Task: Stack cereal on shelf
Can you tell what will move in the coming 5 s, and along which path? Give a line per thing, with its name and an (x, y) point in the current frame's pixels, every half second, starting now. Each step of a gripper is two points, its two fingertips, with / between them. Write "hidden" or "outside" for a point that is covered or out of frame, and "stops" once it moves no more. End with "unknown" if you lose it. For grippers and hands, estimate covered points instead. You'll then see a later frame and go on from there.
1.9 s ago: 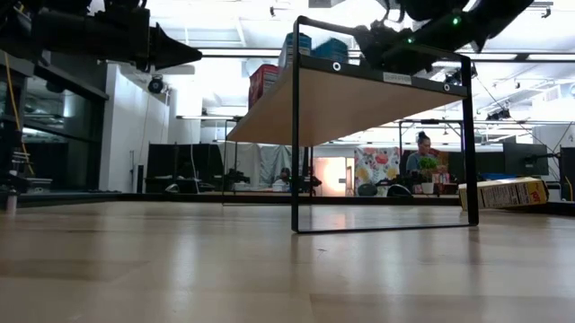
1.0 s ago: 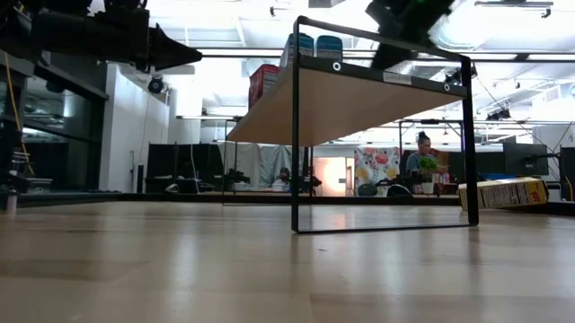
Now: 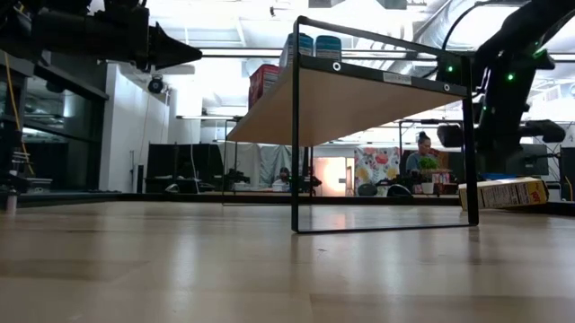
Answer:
yellow Corn Pops box: (503, 194) (513, 197) (522, 201) (535, 204) (560, 206) (570, 206) (569, 206) (566, 208) (562, 208) (558, 208) (553, 207)
robot's right gripper: (483, 173)/(483, 173) (465, 186)/(465, 186) (463, 201)/(463, 201) (516, 187)/(516, 187) outside outside outside outside outside outside (557, 158)/(557, 158)

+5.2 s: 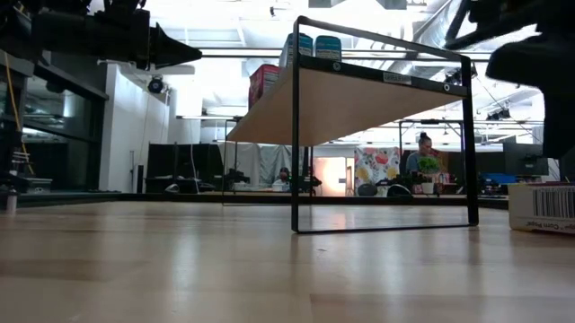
yellow Corn Pops box: (553, 207) (553, 207) (553, 207) (553, 207) (554, 207) (558, 202) (546, 187) (534, 172) (526, 162) stops
robot's right gripper: (549, 152)/(549, 152) (540, 164)/(540, 164) (549, 165)/(549, 165) (537, 165)/(537, 165) (552, 177)/(552, 177) (571, 190)/(571, 190) outside outside (525, 31)/(525, 31) (478, 33)/(484, 36) (473, 4)/(475, 41)

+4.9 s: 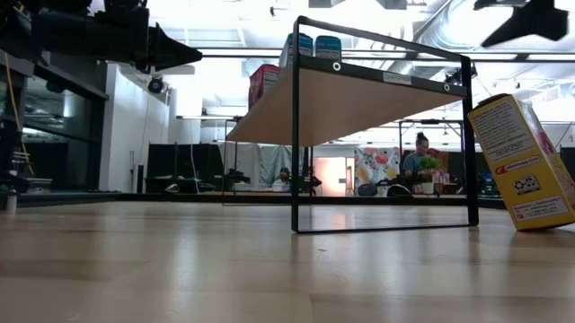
yellow Corn Pops box: (526, 162) (526, 162) (526, 162) (527, 162) (527, 162) hidden hidden hidden (364, 17) (368, 34) (359, 34)
robot's left gripper: (201, 56)/(202, 55) (200, 72)/(201, 71) (201, 64)/(202, 64) stops
robot's right gripper: (473, 15)/(482, 47) (500, 18)/(477, 52) (527, 79)/(487, 100) (534, 102)/(487, 122) (546, 127)/(493, 142) outside/(548, 129) outside outside outside (373, 19)/(384, 26) (364, 16)/(377, 23)

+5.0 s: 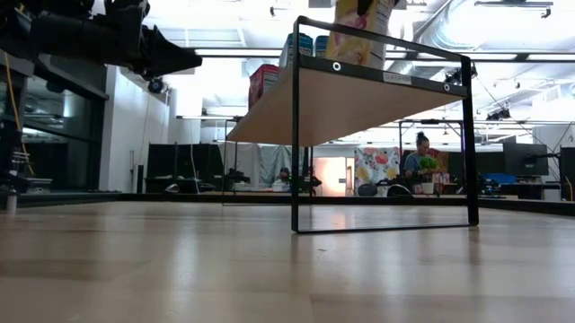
robot's left gripper: (202, 61)/(202, 60) (202, 61)/(202, 60) (202, 61)/(202, 60) (202, 61)/(202, 60) (202, 62)/(202, 61) (202, 62)/(202, 61) (202, 62)/(202, 61) (202, 51)/(202, 50) (198, 25)/(198, 23) (197, 17)/(196, 15) (197, 15)/(195, 11)
robot's right gripper: (364, 16)/(377, 23) (366, 15)/(378, 23) (360, 13)/(373, 21) (365, 24)/(378, 29) (361, 28)/(375, 34) (356, 26)/(378, 36) (354, 15)/(381, 31) outside (458, 8)/(472, 23) outside/(418, 4) outside/(422, 19)

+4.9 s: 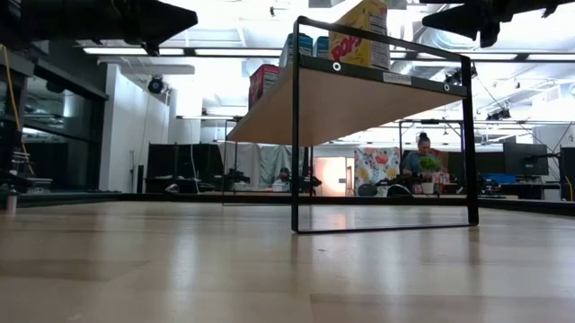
robot's left gripper: (197, 17)/(196, 15) (204, 6)/outside outside outside outside outside outside outside outside outside outside
robot's right gripper: outside/(422, 19) outside/(422, 20) outside/(422, 21) (420, 7)/(421, 30) (420, 6)/(421, 30) (421, 15)/(422, 37) stops

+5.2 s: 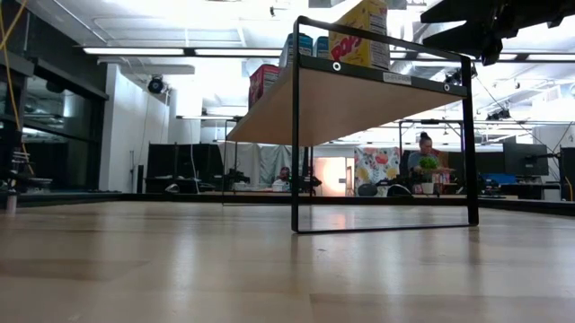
yellow Corn Pops box: hidden (285, 27) (294, 28) (309, 30) (314, 31) (314, 31) (314, 31) (314, 31) (314, 31) (327, 32) (336, 32)
robot's left gripper: outside outside (303, 15)/(289, 14) (320, 8)/(299, 10) outside outside (275, 21)/(275, 21) (291, 36)/(291, 36) (293, 39)/(293, 39) (305, 53)/(305, 53) (306, 46)/(306, 46)

